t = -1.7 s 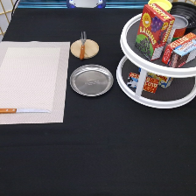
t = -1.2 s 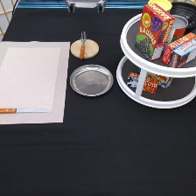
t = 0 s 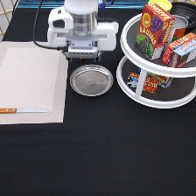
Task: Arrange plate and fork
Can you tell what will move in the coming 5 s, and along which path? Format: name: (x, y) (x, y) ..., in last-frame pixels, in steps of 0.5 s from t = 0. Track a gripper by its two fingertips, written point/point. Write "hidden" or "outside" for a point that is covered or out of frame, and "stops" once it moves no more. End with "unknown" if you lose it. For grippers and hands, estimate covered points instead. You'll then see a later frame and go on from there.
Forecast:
round metal plate: (92, 80) (92, 80) (92, 80) (90, 80) (89, 80) (86, 80) (78, 81) (67, 80) (55, 79) (43, 78) (32, 78)
gripper: (71, 59)/(94, 59) (73, 72)/(95, 72) (75, 78)/(96, 79) (77, 83)/(97, 83) (77, 84)/(97, 84) (71, 83)/(92, 84) (62, 83)/(82, 84) (50, 82)/(71, 84) (38, 81)/(59, 82) (27, 79)/(48, 80) (17, 78)/(38, 80)

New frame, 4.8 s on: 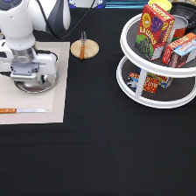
round metal plate: (36, 77) (28, 78) (26, 79) stops
gripper: (21, 79)/(42, 80) (13, 79)/(34, 81) (12, 78)/(33, 80) (19, 74)/(41, 75) (29, 60)/(52, 60) (42, 47)/(65, 47) (59, 36)/(81, 35) (68, 34)/(88, 32) (69, 36)/(89, 35) (72, 41)/(90, 40) (74, 44)/(92, 43)

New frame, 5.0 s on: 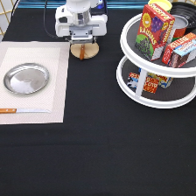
fork with wooden handle: (83, 46) (83, 46) (83, 46) (80, 44) (76, 41) (72, 39) (66, 38) (59, 38) (53, 39) (46, 40) (40, 40)
gripper: (74, 44)/(92, 43) (74, 48)/(92, 47) (74, 49)/(92, 49) (74, 49)/(86, 49) (77, 49)/(80, 49) (70, 42)/(73, 42) (59, 39)/(62, 40) (55, 40)/(58, 41) (53, 42)/(55, 43) (42, 42)/(44, 43) (35, 40)/(36, 42)

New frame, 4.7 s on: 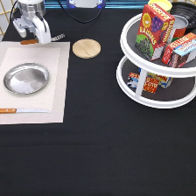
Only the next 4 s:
fork with wooden handle: (42, 40) (38, 40) (35, 43) (34, 48) (34, 51) (36, 50) (36, 50) (35, 49) (35, 49)
gripper: (39, 41)/(40, 43) (34, 40)/(35, 42) (31, 43)/(32, 45) (28, 49)/(28, 51) (30, 50)/(30, 52) (32, 50)/(32, 52) (32, 50)/(33, 52) (30, 47)/(30, 52) (29, 40)/(27, 51)

